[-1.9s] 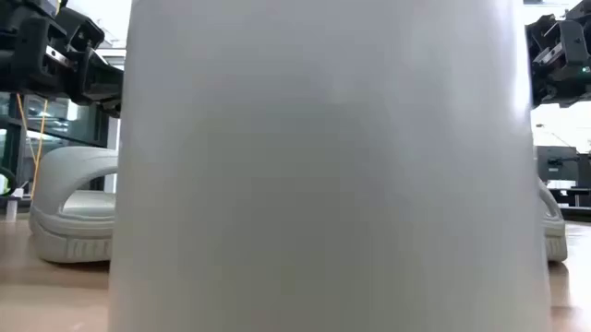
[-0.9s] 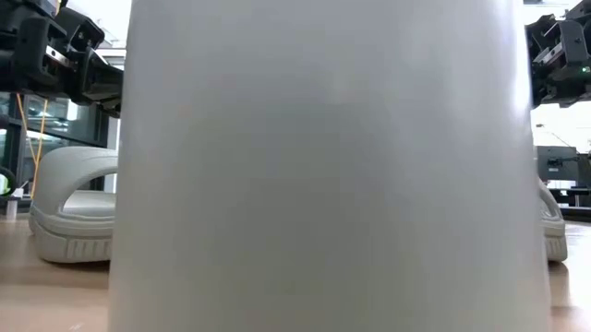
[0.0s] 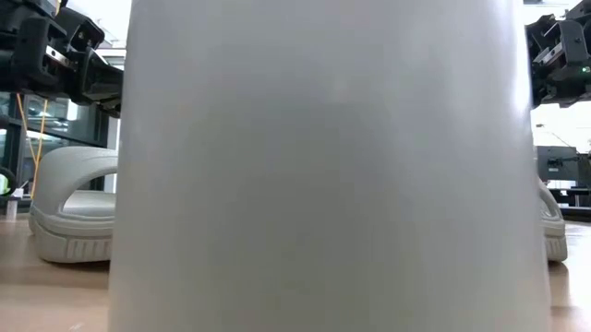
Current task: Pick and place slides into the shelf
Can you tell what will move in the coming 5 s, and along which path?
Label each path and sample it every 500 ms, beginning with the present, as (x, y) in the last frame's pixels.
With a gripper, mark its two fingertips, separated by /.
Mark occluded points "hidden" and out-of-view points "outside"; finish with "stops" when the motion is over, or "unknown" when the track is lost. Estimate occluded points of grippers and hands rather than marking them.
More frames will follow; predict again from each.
right gripper: (489, 101)/(513, 107) (489, 101)/(513, 107) (489, 101)/(513, 107) (489, 101)/(513, 107) (490, 101)/(514, 107) (491, 101)/(515, 107) (504, 103)/(533, 111) (509, 105)/(542, 114) (512, 103)/(546, 112) (499, 100)/(525, 108) (489, 101)/(513, 107)

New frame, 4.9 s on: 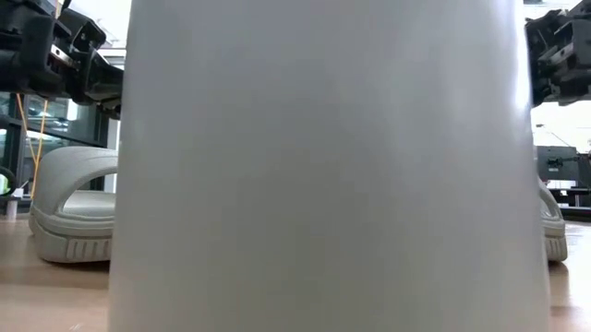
left gripper: (139, 115)/(163, 106) (137, 107)/(161, 98) (134, 81)/(158, 71) (133, 71)/(157, 62) (133, 73)/(157, 64) stops
right gripper: (489, 101)/(513, 107) (489, 101)/(513, 107) (488, 55)/(512, 61) (489, 26)/(513, 31) outside outside outside outside outside outside outside

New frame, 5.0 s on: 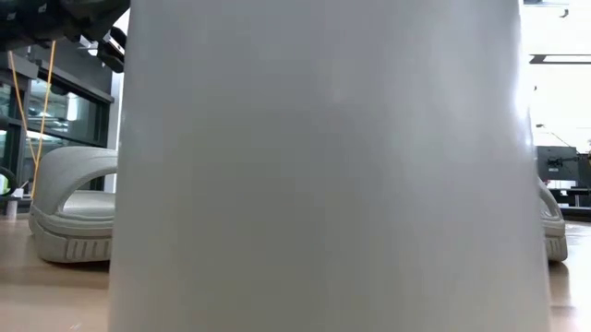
black slide sandal: hidden hidden hidden hidden hidden hidden hidden hidden (589, 200) (582, 164) (567, 126)

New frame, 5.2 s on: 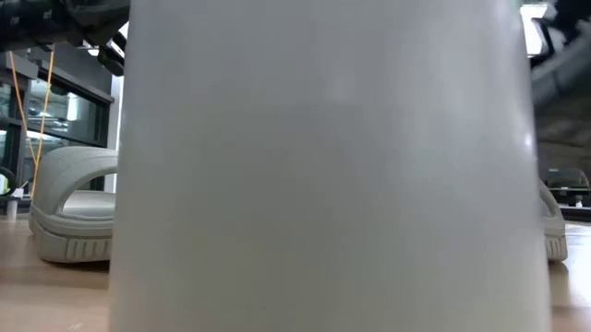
black slide sandal: (560, 113) (541, 42) (526, 11) hidden hidden hidden hidden hidden hidden hidden hidden
left gripper: (133, 80)/(157, 71) (133, 82)/(157, 73) (133, 83)/(157, 74) (133, 83)/(157, 74) (133, 83)/(157, 74) (134, 84)/(158, 75) (140, 85)/(164, 76) (146, 86)/(170, 77) stops

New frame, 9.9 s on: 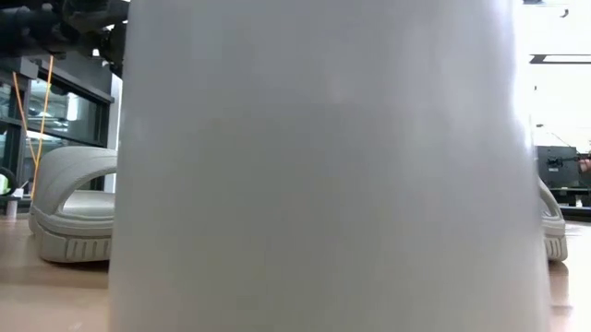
left gripper: (146, 83)/(170, 74) outside outside outside outside (57, 65)/(66, 30) (40, 91)/(52, 65) (14, 108)/(31, 99) (2, 130)/(13, 125) outside outside

